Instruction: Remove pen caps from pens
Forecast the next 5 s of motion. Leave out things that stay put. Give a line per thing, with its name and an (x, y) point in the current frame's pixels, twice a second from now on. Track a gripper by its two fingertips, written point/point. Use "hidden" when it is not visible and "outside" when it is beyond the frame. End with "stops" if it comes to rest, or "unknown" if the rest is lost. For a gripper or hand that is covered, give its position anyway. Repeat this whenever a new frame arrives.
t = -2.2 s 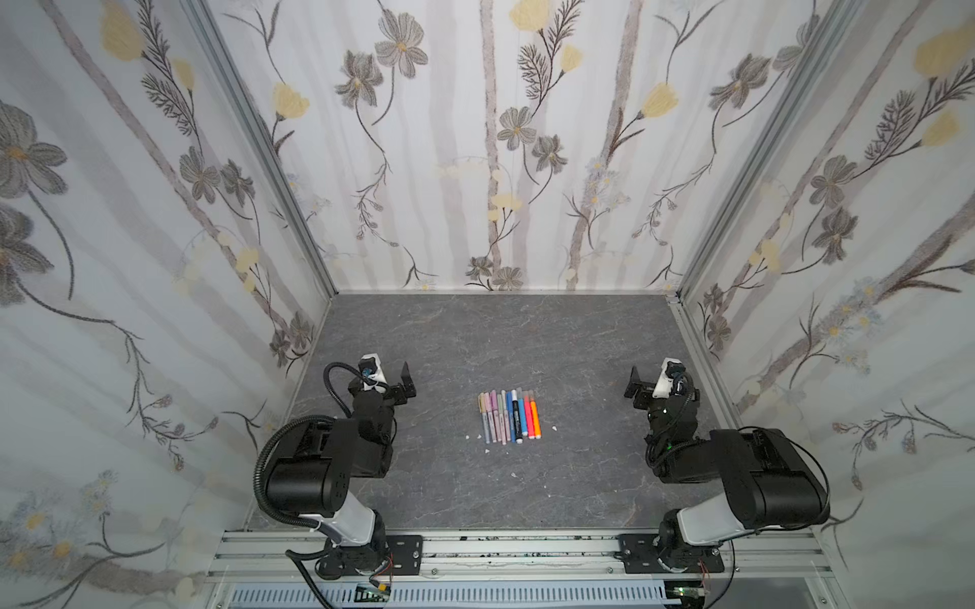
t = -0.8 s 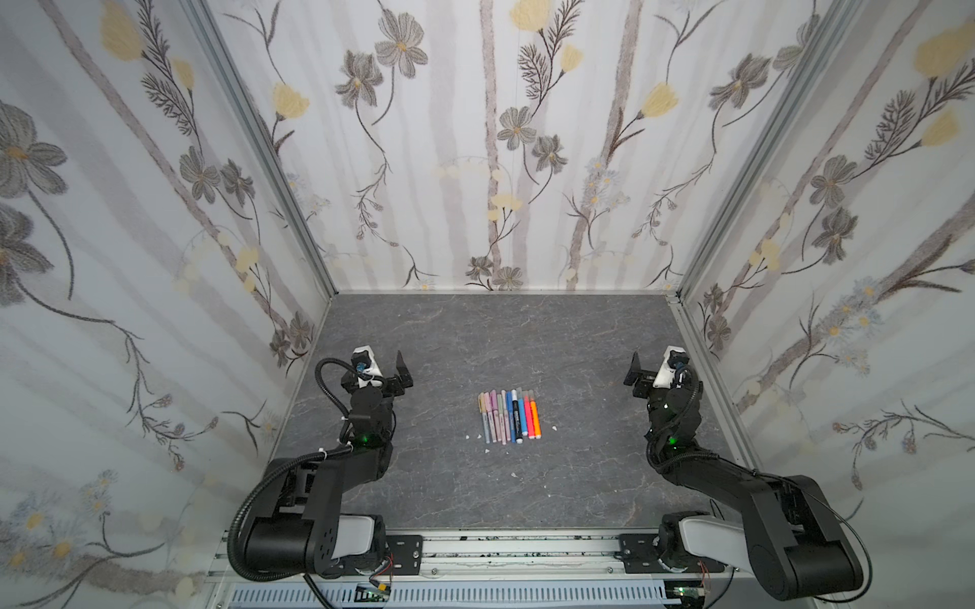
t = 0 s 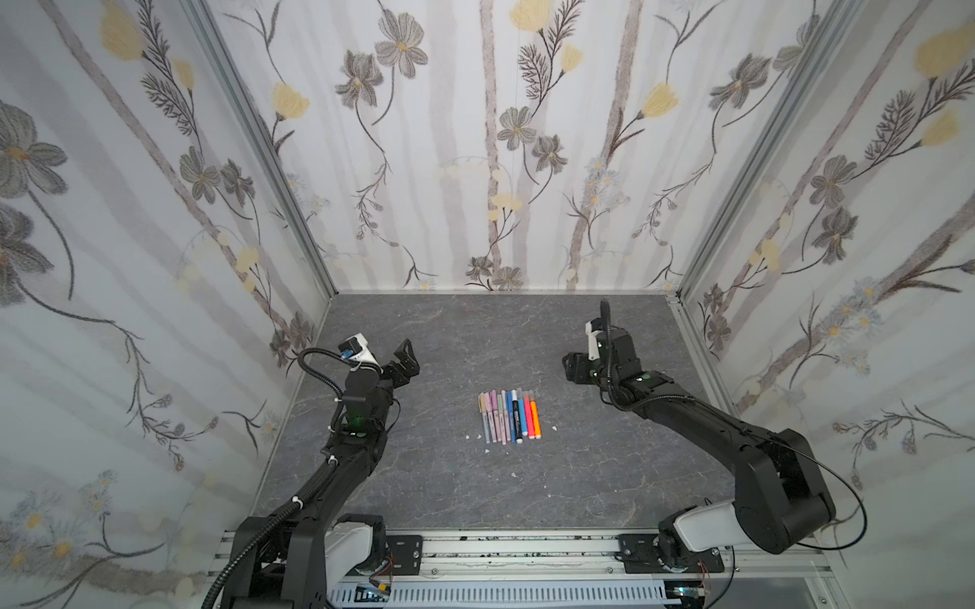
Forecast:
orange highlighter: (535, 419) (535, 419) (535, 419) (537, 419) (541, 418) (553, 405) (556, 394) (545, 392) (542, 393) stops
translucent orange cap: (532, 396) (532, 396) (532, 396) (533, 396) (534, 395) (546, 381) (548, 369) (537, 368) stops
robot's left gripper: (375, 356)/(407, 342) (394, 368)/(423, 354) (398, 370)/(426, 357) (398, 371)/(426, 357) (406, 363)/(434, 350) (466, 363)/(489, 357) (514, 376)/(532, 371) (527, 369)/(541, 366) (530, 366)/(538, 364) stops
robot's right gripper: (566, 357)/(588, 358) (536, 392)/(548, 391) (530, 404)/(540, 402) (531, 408)/(539, 407) (534, 408)/(538, 407) (555, 398)/(556, 398) (553, 382)/(554, 381) (539, 382)/(540, 381) stops

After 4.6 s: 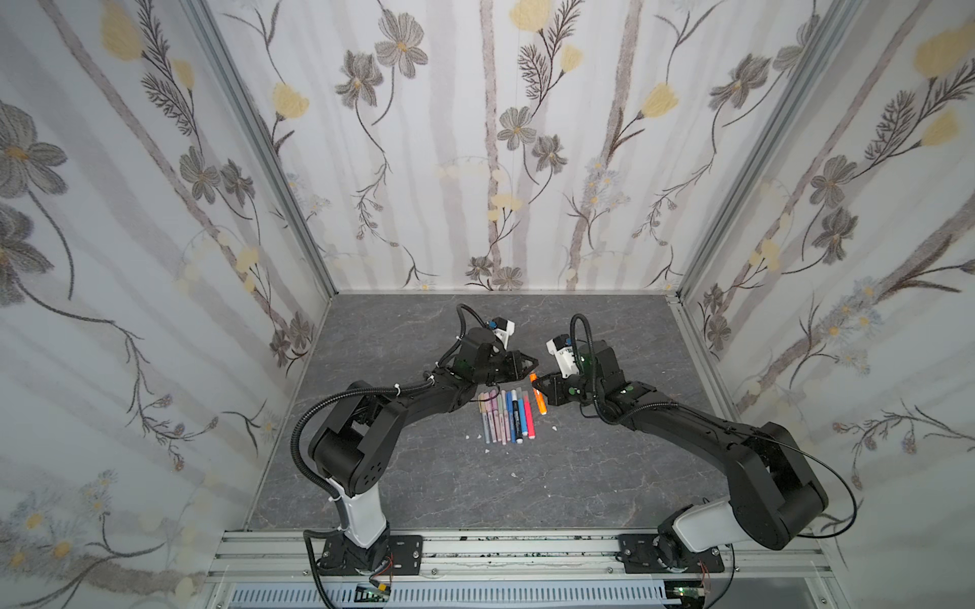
orange highlighter: (539, 394) (538, 396) (536, 392) (536, 392) (539, 401) (550, 411) (579, 406) (580, 402) (580, 402) (580, 402) hidden
translucent orange cap: (530, 370) (532, 370) (530, 367) (529, 364) (518, 347) (499, 324) (485, 333) (481, 343) stops
robot's left gripper: (534, 364)/(537, 363) (535, 365)/(537, 365) (533, 361)/(535, 361) (532, 362)/(534, 361) (527, 357)/(528, 357) (498, 320)/(500, 319) (485, 332)/(487, 331) (483, 342)/(485, 342) (480, 340)/(482, 339) (478, 340)/(484, 338) (467, 345)/(477, 341)
robot's right gripper: (536, 382)/(537, 382) (532, 380)/(539, 378) (528, 386)/(533, 384) (530, 387)/(532, 385) (530, 387)/(533, 386) (542, 407)/(545, 406) (577, 400)/(581, 401) (575, 395)/(579, 395) (570, 395)/(585, 395) (550, 385)/(566, 383) (520, 397)/(534, 395)

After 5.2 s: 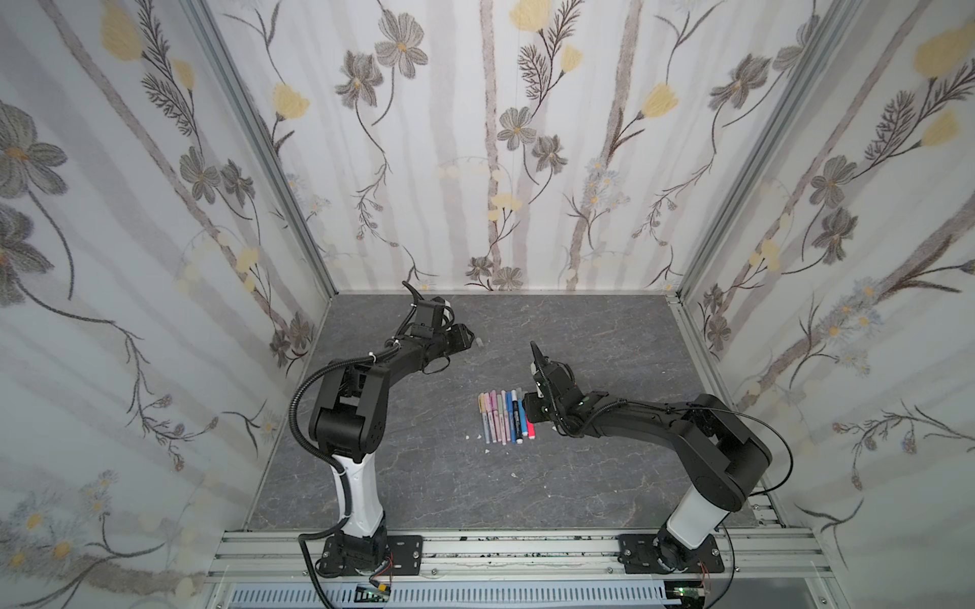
pink highlighter: (529, 419) (530, 419) (532, 419) (536, 419) (541, 420) (559, 410) (550, 393) stops
translucent pink cap: hidden (527, 396) (529, 396) (530, 396) hidden (550, 384) (544, 370) stops
robot's left gripper: (461, 342)/(475, 337) (446, 343)/(471, 333) (450, 343)/(471, 332) (444, 342)/(468, 333) (450, 342)/(474, 335) (489, 359)/(510, 356) (524, 373)/(538, 369) (539, 371)/(548, 369) stops
robot's right gripper: (522, 399)/(536, 397) (525, 408)/(536, 406) (526, 407)/(535, 406) (530, 410)/(538, 409) (536, 411)/(538, 410) (554, 399)/(556, 399) (548, 388)/(550, 387) (544, 385)/(546, 384) stops

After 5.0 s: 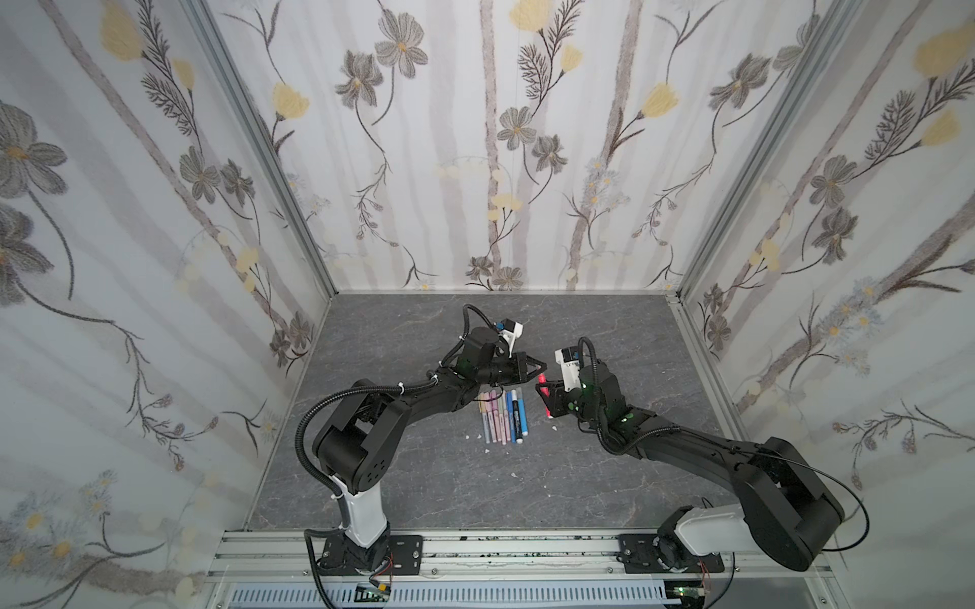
pink highlighter: (545, 396) (545, 394) (547, 394) (554, 408) (562, 405) (567, 403) (569, 404) (570, 405) (570, 405) (570, 405) hidden
translucent pink cap: (541, 368) (541, 367) (539, 352) (503, 323) (476, 342) (466, 351) (467, 354) (470, 355) (473, 348) stops
robot's left gripper: (543, 368)/(545, 367) (543, 366)/(545, 366) (540, 349)/(542, 348) (504, 321)/(506, 321) (467, 349)/(469, 348) (466, 352)/(468, 351) (467, 354)/(469, 353) (470, 356)/(472, 355) (474, 348)/(476, 347) stops
robot's right gripper: (537, 386)/(544, 384) (537, 384)/(538, 384) (540, 389)/(543, 389) (548, 403)/(550, 402) (557, 395)/(560, 395) (563, 393)/(566, 393) (564, 392)/(570, 391) (556, 380)/(566, 378) (549, 383)/(559, 381) (543, 387)/(553, 385) (538, 391)/(548, 388)

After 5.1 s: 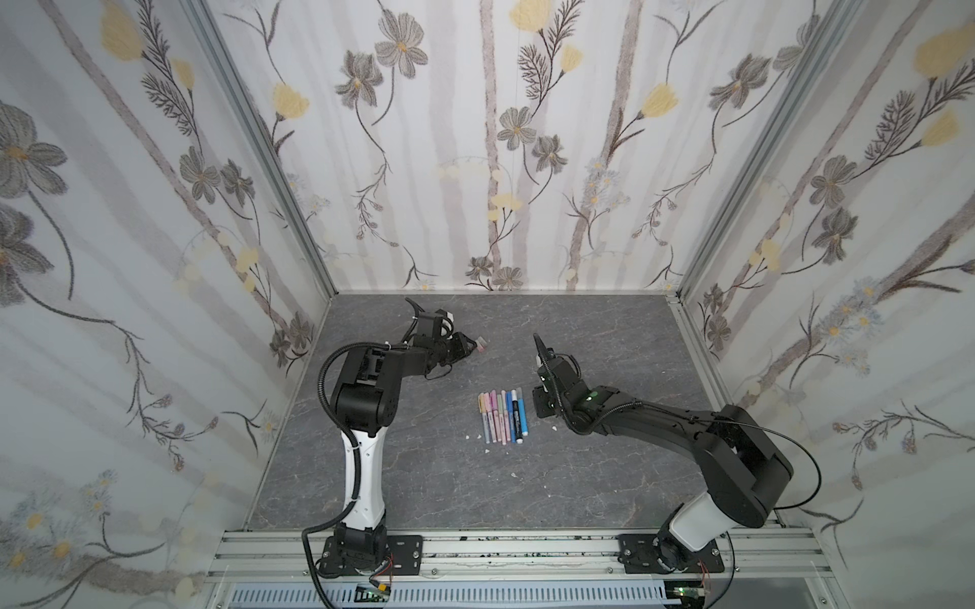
blue highlighter: (523, 417) (523, 417) (525, 417) (530, 416) (542, 409) (544, 396) (541, 396) (539, 396) (538, 396) (538, 396) (539, 404)
translucent blue cap: (519, 394) (519, 394) (521, 394) (523, 394) (533, 386) (535, 370) (533, 370) (530, 370) (530, 370) (530, 368) (526, 349)
robot's left gripper: (470, 348)/(477, 345) (464, 348)/(472, 344) (462, 355)/(470, 351) (465, 353)/(473, 350) (492, 364)/(499, 361) (521, 375)/(528, 372) (530, 374)/(537, 371) (533, 370)/(537, 368) stops
robot's right gripper: (535, 391)/(546, 389) (520, 401)/(530, 398) (519, 407)/(529, 405) (525, 405)/(527, 404) (541, 395)/(543, 394) (539, 386)/(541, 385) (535, 385)/(537, 384) stops

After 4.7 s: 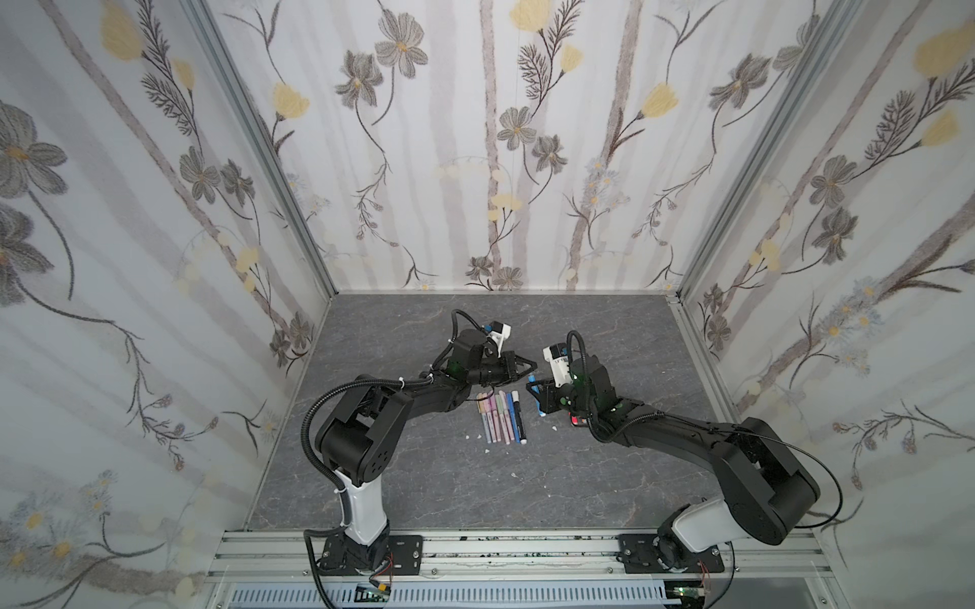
blue highlighter: (538, 396) (540, 410) (549, 411) (558, 408) (561, 408) (562, 408) (563, 408) (564, 408) (564, 408) hidden hidden
translucent blue cap: (530, 368) (524, 337) (491, 339) (465, 352) (465, 355) (465, 358) (470, 358) (472, 353) stops
robot's left gripper: (535, 367)/(536, 367) (526, 338)/(528, 337) (494, 328)/(496, 327) (465, 352)/(466, 352) (464, 354)/(466, 353) (465, 358)/(466, 357) (470, 359)/(471, 358) (472, 351)/(474, 350) (471, 352)/(476, 349) (467, 352)/(472, 349) (460, 354)/(466, 351)
robot's right gripper: (530, 384)/(531, 384) (533, 401)/(534, 400) (544, 403)/(546, 403) (552, 396)/(554, 396) (556, 395)/(562, 395) (561, 393)/(568, 392) (560, 383)/(568, 382) (558, 386)/(566, 384) (555, 387)/(563, 386) (538, 394)/(547, 392) (514, 408)/(522, 406)

